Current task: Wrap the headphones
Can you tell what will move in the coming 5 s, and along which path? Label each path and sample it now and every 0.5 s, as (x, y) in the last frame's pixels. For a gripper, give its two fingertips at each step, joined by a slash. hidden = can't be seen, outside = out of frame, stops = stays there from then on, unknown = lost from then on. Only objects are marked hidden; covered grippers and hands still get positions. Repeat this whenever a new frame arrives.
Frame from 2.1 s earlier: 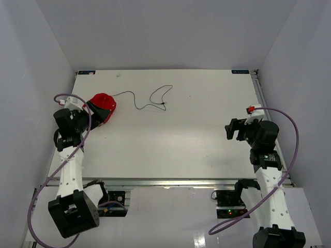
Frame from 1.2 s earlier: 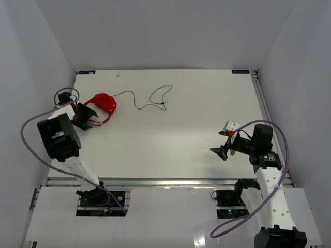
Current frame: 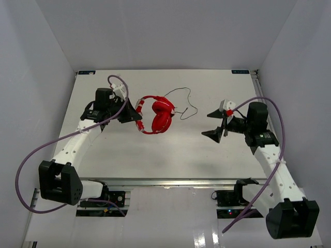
red headphones: (157, 114) (162, 114) (163, 101) (159, 76) (163, 61) (178, 92) (180, 135) (186, 132) (191, 112) (195, 103) (185, 85)
black headphone cable: (186, 102) (186, 104) (186, 109) (185, 106) (185, 102) (192, 115) (197, 117) (196, 118) (192, 109) (197, 103) (195, 99)
robot's left gripper: (141, 118)/(142, 118) (148, 118)/(149, 118) (150, 99)/(150, 99) (142, 72)/(143, 72) (144, 68)/(144, 68) (163, 91)/(163, 91) (160, 128)/(161, 128) (169, 123)/(169, 123) (173, 100)/(173, 100) (176, 89)/(177, 89) (165, 70)/(166, 70)
robot's right gripper: (201, 132)/(206, 116) (183, 126)/(186, 109) (176, 126)/(176, 111) (175, 130)/(175, 126) (180, 124)/(180, 124) (195, 116)/(195, 116) (211, 96)/(211, 96) (197, 104)/(197, 103) (186, 116)/(186, 113) (184, 126)/(184, 117) (184, 140)/(183, 132)

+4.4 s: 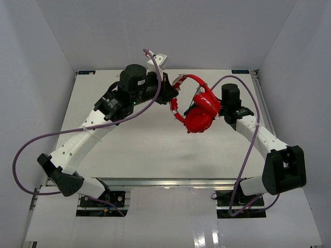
red headphones: (197, 105) (186, 87) (176, 70) (168, 63) (160, 68) (161, 75) (165, 79) (166, 78) (166, 78) (165, 76) (162, 72)
black headphone cable: (197, 103) (195, 99) (193, 95) (190, 98) (178, 87) (168, 102) (163, 99) (164, 96) (164, 96) (165, 98) (173, 89)
robot's left gripper: (177, 92)/(178, 92) (167, 72)/(167, 72) (154, 59)/(154, 58) (142, 67)/(143, 66) (135, 69)/(136, 69) (138, 72)/(138, 72) (142, 76)/(143, 76) (144, 74)/(144, 74) (145, 74)/(145, 74) (144, 74)/(144, 74) (137, 71)/(138, 71)
robot's right gripper: (183, 124)/(184, 114) (184, 140)/(183, 132) (185, 143)/(184, 139) (188, 144)/(188, 139) (187, 142)/(186, 130) (186, 134)/(185, 121) (183, 130)/(184, 115) (165, 120)/(169, 109) (162, 139)/(163, 129) (161, 139)/(161, 138) (176, 134)/(176, 134)

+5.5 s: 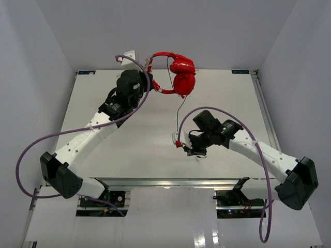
red headphones: (175, 73) (179, 71) (181, 99) (187, 132) (191, 131) (195, 120) (196, 104) (191, 80) (180, 78) (174, 88) (175, 112)
black headphone cable: (178, 101) (181, 97) (182, 110) (185, 128) (190, 124) (192, 118) (192, 108) (189, 86) (180, 85) (175, 93) (178, 115)
robot's left gripper: (150, 75)/(151, 75) (155, 72)/(155, 72) (160, 98)/(160, 98) (170, 126)/(170, 126) (172, 125)/(172, 125) (175, 115)/(176, 116) (180, 97)/(181, 97) (172, 82)/(173, 81) (158, 86)/(158, 86) (155, 99)/(156, 98) (159, 119)/(160, 119)
robot's right gripper: (187, 155)/(187, 155) (189, 159)/(189, 158) (197, 130)/(197, 129) (206, 110)/(206, 110) (214, 105)/(214, 105) (193, 119)/(193, 119) (185, 125)/(185, 124) (186, 129)/(185, 128) (187, 124)/(187, 123) (189, 128)/(190, 128) (194, 128)/(194, 127)

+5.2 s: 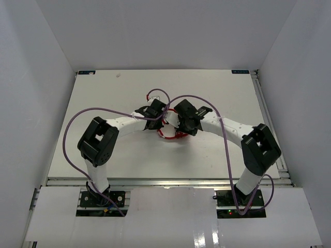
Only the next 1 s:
robot's left gripper: (158, 126)/(158, 126) (153, 128)/(162, 128) (146, 120)/(161, 119)
robot's right gripper: (190, 132)/(190, 131) (188, 134)/(191, 123) (202, 135)/(207, 119)

